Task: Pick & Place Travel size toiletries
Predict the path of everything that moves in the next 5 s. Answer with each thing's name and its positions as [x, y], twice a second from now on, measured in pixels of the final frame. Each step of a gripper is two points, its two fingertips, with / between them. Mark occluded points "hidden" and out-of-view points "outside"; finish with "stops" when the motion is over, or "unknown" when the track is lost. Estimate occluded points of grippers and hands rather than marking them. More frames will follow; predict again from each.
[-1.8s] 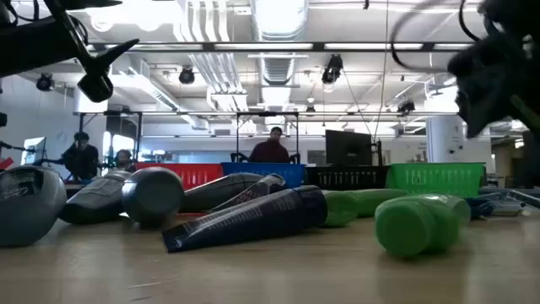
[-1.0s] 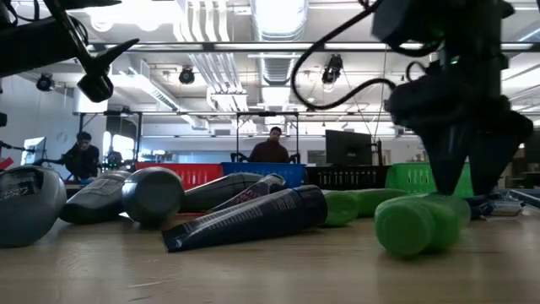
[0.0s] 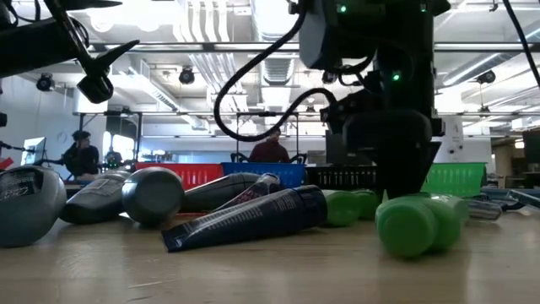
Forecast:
blue wrapped toothbrush: [464, 208] [476, 205] [485, 204] [487, 205] [489, 206] [488, 206] [454, 169] [424, 136] [417, 145] [419, 171] hidden
blue wrapped toothbrush: [460, 212] [475, 215] [488, 217] stops
robot's left gripper: [133, 53]/[117, 18] [133, 54]/[117, 19] [133, 54]/[117, 19] [133, 54]/[117, 18] [133, 54]/[117, 18] [133, 54]/[117, 18] [133, 54]/[117, 18] [133, 55]/[118, 19] [135, 61]/[122, 27] stops
robot's right gripper: [408, 221]/[416, 209] [420, 215]/[427, 207] [445, 181]/[421, 170] [468, 214]/[436, 200] [494, 219]/[462, 212] [479, 217]/[476, 217] [470, 121]/[467, 121] [426, 139]/[424, 139] [401, 149]/[402, 149] [411, 171]/[416, 171] [399, 170]/[416, 172]

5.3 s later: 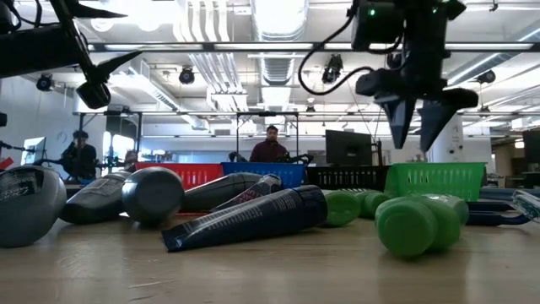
blue wrapped toothbrush: [499, 205] [499, 205] [499, 205] [499, 206] [498, 207] [498, 209] [498, 209] [494, 194] [463, 141] [408, 160] hidden
robot's right gripper: [401, 148]/[425, 150] [507, 135]/[507, 141] outside outside/[524, 171] [527, 210]/[500, 201] [531, 214]/[506, 212] [523, 217]/[514, 216] [531, 216]/[530, 216] [465, 126]/[465, 126] [421, 170]/[422, 170] [401, 108]/[408, 120]

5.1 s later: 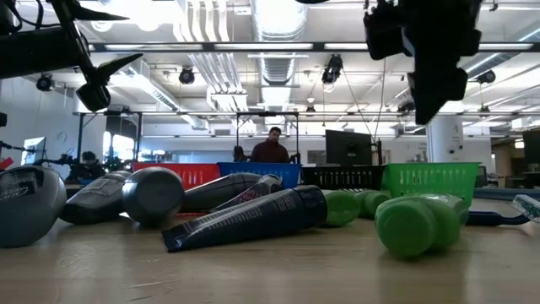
blue wrapped toothbrush: [488, 217] [488, 217] [494, 220] [462, 175] [420, 154] hidden hidden hidden hidden hidden hidden
green bottle: [421, 224] [421, 224] [421, 224] [421, 224] [421, 224] [421, 224] [421, 224] [423, 224] [427, 221] [382, 156] [348, 109]
robot's left gripper: [136, 65]/[124, 32] [136, 66]/[124, 32] [136, 65]/[124, 32] [136, 65]/[124, 32] [136, 70]/[127, 37] [136, 66]/[125, 34] [132, 64]/[117, 27] [128, 83]/[116, 44] stops
robot's right gripper: [418, 111]/[420, 125] [457, 189]/[440, 188] [471, 224]/[469, 222] [454, 107]/[454, 107] [414, 159]/[417, 159] [387, 144]/[406, 149] [441, 106]/[424, 127] [471, 191]/[381, 184] [475, 230]/[415, 223] [431, 100]/[426, 108] [339, 143]/[353, 148]

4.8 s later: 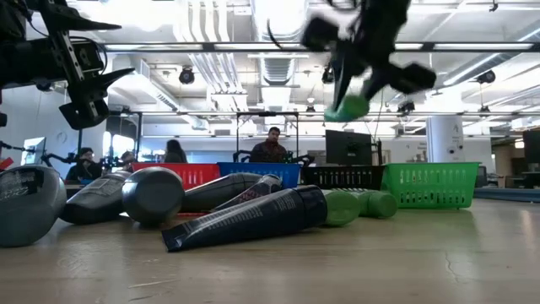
green bottle: [364, 203] [364, 203] [364, 203] [348, 200] [342, 165] hidden hidden hidden hidden hidden hidden
green bottle: [331, 208] [331, 208] [331, 208] [331, 208] [331, 208] [331, 208] [331, 208] [331, 208] [344, 203] [344, 125] [341, 167]
robot's left gripper: [128, 83]/[115, 43] [128, 85]/[115, 45] [127, 95]/[117, 56] [126, 97]/[116, 57] [126, 96]/[116, 56] [128, 96]/[117, 57] [127, 95]/[117, 55] [126, 99]/[117, 59] [125, 104]/[118, 64] stops
robot's right gripper: [340, 112]/[351, 117] [337, 152]/[364, 162] [341, 140]/[378, 153] [342, 204]/[376, 203] [353, 175]/[371, 176] [330, 129]/[350, 134] [315, 106]/[358, 129] [297, 169]/[351, 183] [334, 212]/[355, 211] [327, 118]/[347, 122] [330, 126]/[365, 135]

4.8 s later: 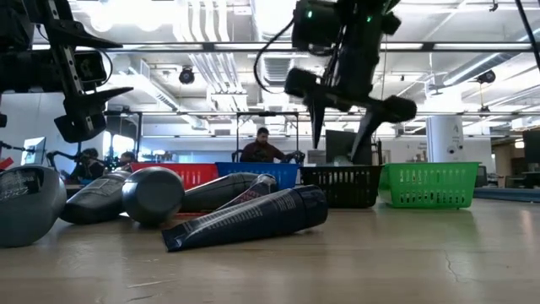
grey bottle: [99, 198] [99, 198] [98, 198] [94, 198] [86, 196] [76, 191] [72, 191] [70, 193] [70, 193] [59, 193] [109, 179]
robot's left gripper: [126, 103]/[117, 63] [126, 117]/[128, 80] [93, 153]/[119, 128] [121, 200]/[161, 182] [109, 218]/[147, 206] [117, 201]/[144, 192] [90, 207]/[131, 198] [55, 212]/[105, 199] [75, 208]/[104, 199] [64, 221]/[110, 211] [86, 177]/[115, 162]
robot's right gripper: [318, 148]/[352, 157] [383, 118]/[415, 121] [419, 100]/[448, 101] [447, 104]/[471, 104] [460, 109]/[485, 110] [451, 108]/[474, 111] [442, 106]/[470, 111] [438, 106]/[469, 112] [437, 107]/[465, 112] stops

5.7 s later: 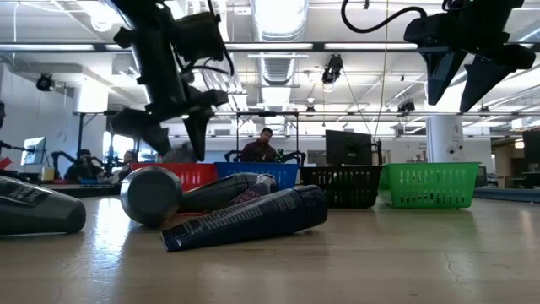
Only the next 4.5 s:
grey bottle with dark label: [17, 206] [17, 206] [17, 206] [19, 206] [111, 131] [203, 124] hidden hidden hidden hidden
robot's left gripper: [185, 168]/[210, 158] [173, 115]/[187, 80] [34, 165]/outside outside [146, 121]/[170, 101] [207, 156]/[230, 142] [195, 152]/[235, 124] [169, 67]/outside [201, 129]/[112, 150] [200, 202]/[123, 220]

